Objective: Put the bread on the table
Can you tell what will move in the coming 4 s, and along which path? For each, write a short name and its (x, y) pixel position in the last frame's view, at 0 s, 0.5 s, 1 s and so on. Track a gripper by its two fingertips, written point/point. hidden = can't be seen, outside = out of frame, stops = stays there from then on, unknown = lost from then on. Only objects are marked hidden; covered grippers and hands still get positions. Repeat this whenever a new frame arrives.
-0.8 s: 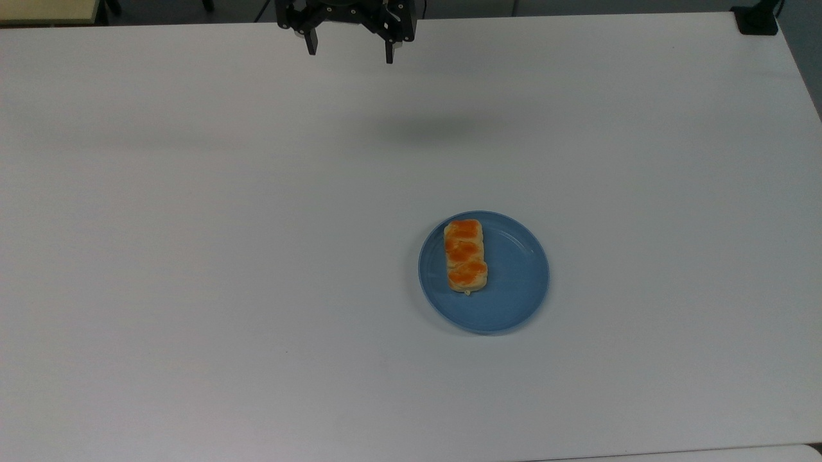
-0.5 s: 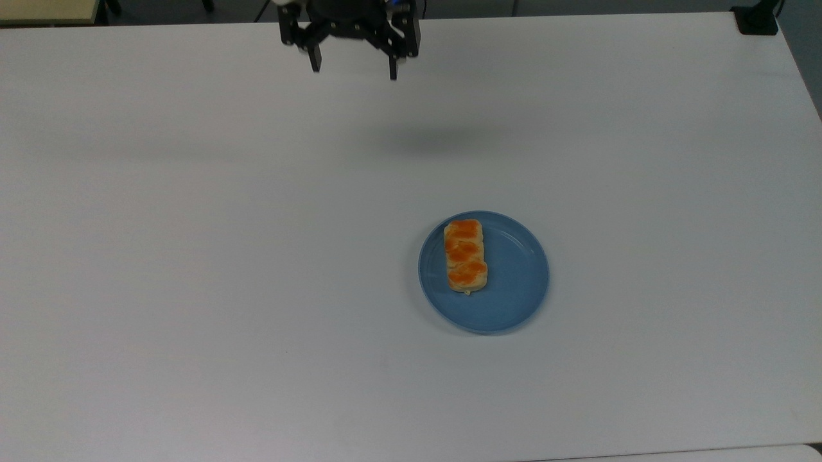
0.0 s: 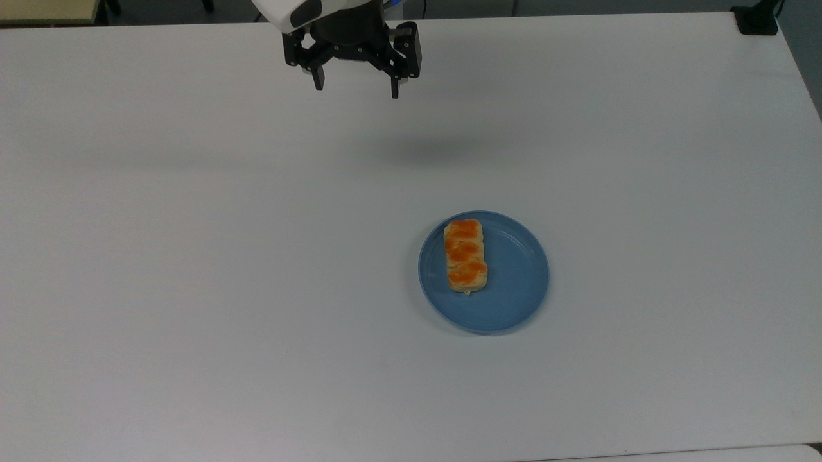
golden bread roll: (465, 255) (465, 255) (466, 256) (466, 260) (445, 252) (379, 203) (348, 184) stops
black robot gripper: (320, 90)/(394, 98) (377, 170)/(446, 177) (422, 233)/(484, 239) (435, 249)/(484, 255) (430, 241)/(457, 245) (364, 194)/(392, 198) (322, 171)/(366, 177) (298, 121)/(365, 130) (286, 69)/(361, 80)

